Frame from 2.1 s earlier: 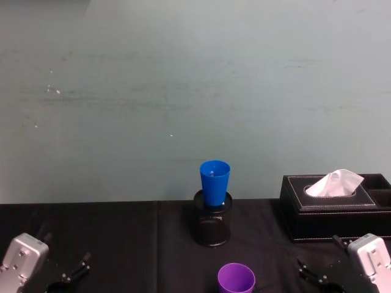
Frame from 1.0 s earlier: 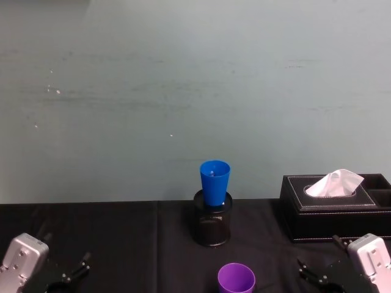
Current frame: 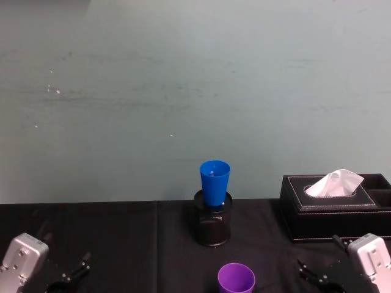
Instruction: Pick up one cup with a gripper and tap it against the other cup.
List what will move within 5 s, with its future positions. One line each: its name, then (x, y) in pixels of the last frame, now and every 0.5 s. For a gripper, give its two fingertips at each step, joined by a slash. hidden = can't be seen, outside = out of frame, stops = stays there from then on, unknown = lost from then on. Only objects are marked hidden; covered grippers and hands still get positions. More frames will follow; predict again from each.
robot's right gripper: (299, 258)/(333, 238) (292, 250)/(326, 229) (271, 288)/(298, 258) outside/(280, 281) outside/(261, 277) outside/(248, 268) outside/(240, 265) outside/(238, 266) outside/(238, 266) (220, 290)/(235, 268) (219, 291)/(234, 270)

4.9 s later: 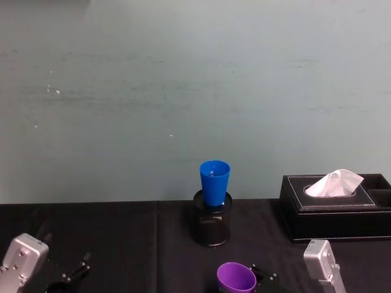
purple plastic cup: (235, 286) (234, 276) (232, 264) (230, 249) (229, 233) stops
robot's right gripper: (220, 290)/(235, 269) (217, 292)/(232, 270) (215, 260)/(230, 238) (213, 239)/(228, 217) (212, 234)/(227, 212) stops

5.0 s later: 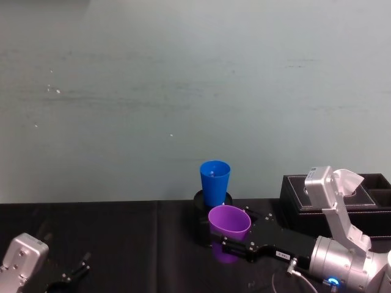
purple plastic cup: (229, 233) (229, 233) (229, 233) (229, 233) (228, 232) (226, 226) (224, 217) (223, 208) (221, 199) (219, 192) (219, 187)
robot's right gripper: (212, 235)/(227, 213) (212, 235)/(227, 213) (212, 235)/(227, 213) (212, 235)/(227, 213) (211, 236)/(226, 214) (210, 227)/(226, 207) (206, 212)/(223, 195) (206, 204)/(223, 189) (206, 196)/(222, 182) (205, 189)/(221, 175) (204, 183)/(221, 170)

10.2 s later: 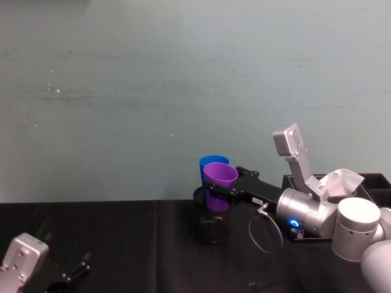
purple plastic cup: (219, 186) (219, 187) (220, 197) (224, 217) (229, 243) (232, 264) (231, 271) (230, 277) (229, 281) stops
robot's right gripper: (204, 183)/(221, 170) (204, 183)/(221, 170) (204, 194)/(220, 180) (207, 214)/(223, 197) (213, 243)/(228, 223) (215, 265)/(231, 244) (215, 278)/(230, 256) (213, 283)/(228, 262) (213, 285)/(228, 264) (213, 287)/(227, 266) (212, 288)/(229, 264)

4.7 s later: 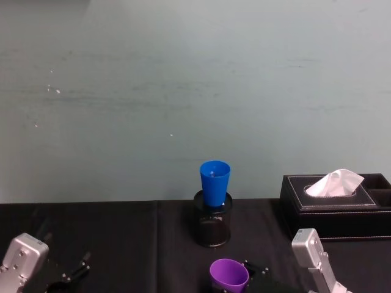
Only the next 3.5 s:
robot's right gripper: (213, 287)/(227, 266) (211, 291)/(231, 262) (210, 286)/(231, 255) (222, 261)/(247, 233) (246, 245)/(276, 224) (252, 243)/(283, 222) stops

